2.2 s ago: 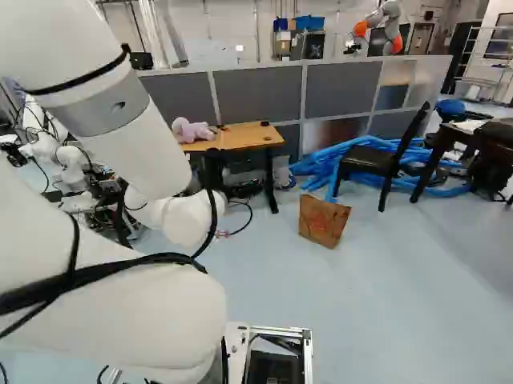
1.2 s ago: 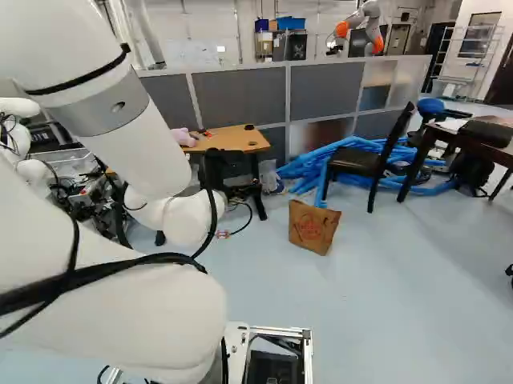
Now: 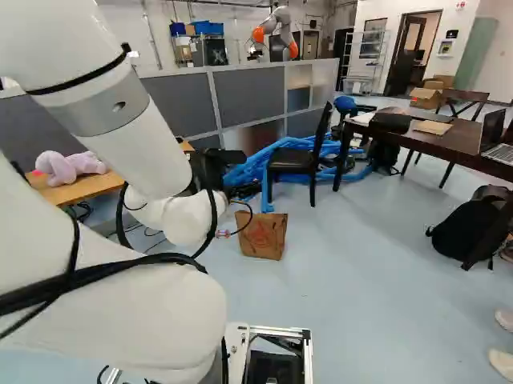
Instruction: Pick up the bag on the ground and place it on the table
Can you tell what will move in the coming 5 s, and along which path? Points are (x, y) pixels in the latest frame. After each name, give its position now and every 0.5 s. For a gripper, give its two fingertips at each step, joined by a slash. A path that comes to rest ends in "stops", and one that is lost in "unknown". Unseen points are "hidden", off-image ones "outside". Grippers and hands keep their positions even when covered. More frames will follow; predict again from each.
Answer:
brown paper bag: (261, 235) (255, 245) (250, 258) (246, 270) (242, 281) (240, 290) stops
black gripper with orange fingertips: (218, 210)/(205, 206) (218, 210)/(205, 206) (218, 210)/(205, 206) (218, 210)/(205, 206) (218, 209)/(206, 206) (220, 208)/(207, 204) (220, 205)/(206, 201) (216, 203)/(201, 197) (210, 201)/(195, 194) (202, 202)/(187, 196) (197, 210)/(182, 204)

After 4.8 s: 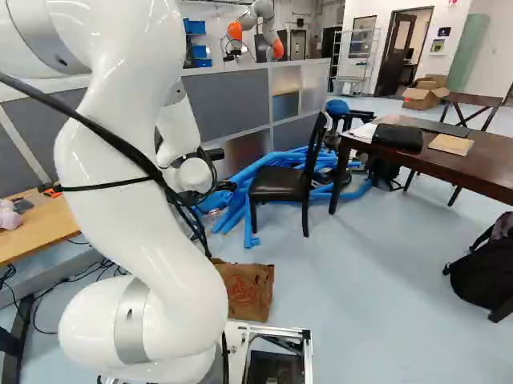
black gripper with orange fingertips: (198, 206)/(183, 200) (196, 216)/(180, 210) (197, 229)/(182, 222) (204, 244)/(188, 238) (213, 257)/(198, 250) (219, 262)/(205, 255) (222, 264)/(208, 257) (223, 266)/(210, 258) (224, 268)/(212, 259) (224, 273)/(213, 263) (225, 278)/(215, 266)

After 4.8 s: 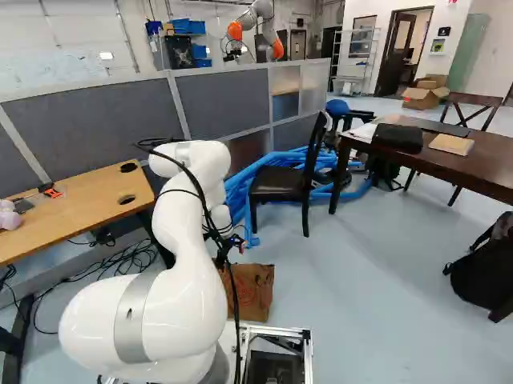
brown paper bag: (240, 290) (240, 290) (240, 290) (240, 289) (240, 287) (239, 284) (239, 279) (238, 274) (237, 270) stops
black gripper with orange fingertips: (224, 276)/(214, 265) (226, 280)/(217, 268) (229, 283)/(221, 271) (231, 283)/(226, 274) (232, 280)/(229, 275) (232, 276)/(230, 273) (232, 273)/(230, 270) (232, 270)/(229, 267) (229, 267)/(227, 264) (227, 266)/(224, 262) (224, 267)/(222, 264)

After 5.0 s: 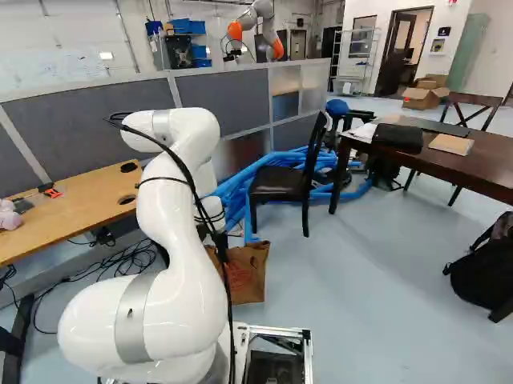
brown paper bag: (234, 273) (237, 275) (238, 275) (235, 271) (231, 270) (228, 271) (227, 270) (227, 265) (225, 256) (221, 245) (215, 239)
black gripper with orange fingertips: (224, 267)/(222, 264) (226, 267)/(224, 264) (227, 265)/(225, 262) (225, 261)/(222, 258) (222, 256)/(219, 253) (220, 251)/(218, 247) (220, 245)/(218, 242) (222, 238)/(219, 235) (223, 233)/(221, 230) (223, 228)/(221, 226) (223, 224)/(220, 221)

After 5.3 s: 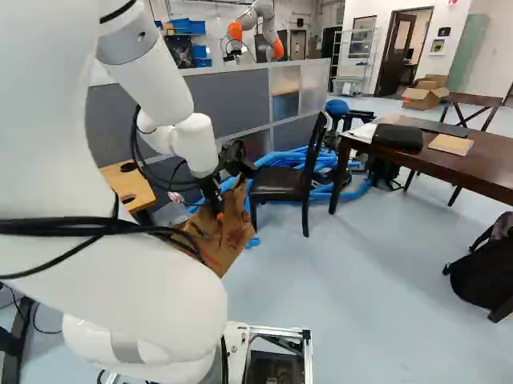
brown paper bag: (212, 235) (207, 229) (204, 222) (199, 215) (195, 208) (189, 203) (182, 200) (173, 194) (168, 190) stops
black gripper with orange fingertips: (222, 221)/(220, 218) (220, 214)/(217, 211) (219, 206)/(216, 203) (218, 198)/(215, 195) (215, 189)/(212, 187) (211, 183)/(209, 181) (207, 181)/(205, 178) (202, 175)/(200, 172) (200, 170)/(198, 167) stops

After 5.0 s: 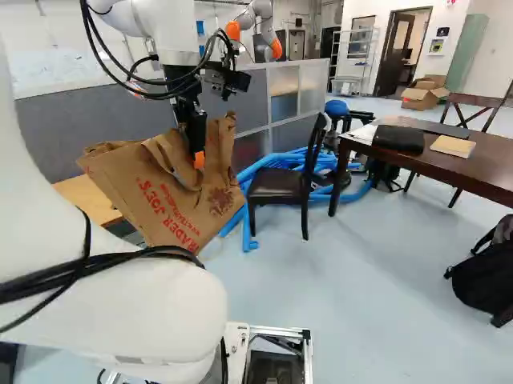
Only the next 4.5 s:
brown paper bag: (166, 187) (167, 188) (166, 187) (166, 187) (166, 187) (165, 187) (167, 188) (167, 186) (173, 180) (179, 165)
black gripper with orange fingertips: (200, 168)/(197, 165) (200, 168)/(197, 165) (200, 168)/(197, 165) (200, 168)/(197, 165) (200, 168)/(197, 165) (200, 168)/(197, 165) (200, 168)/(197, 165) (201, 167)/(198, 163) (203, 162)/(201, 159) (206, 147)/(204, 144)

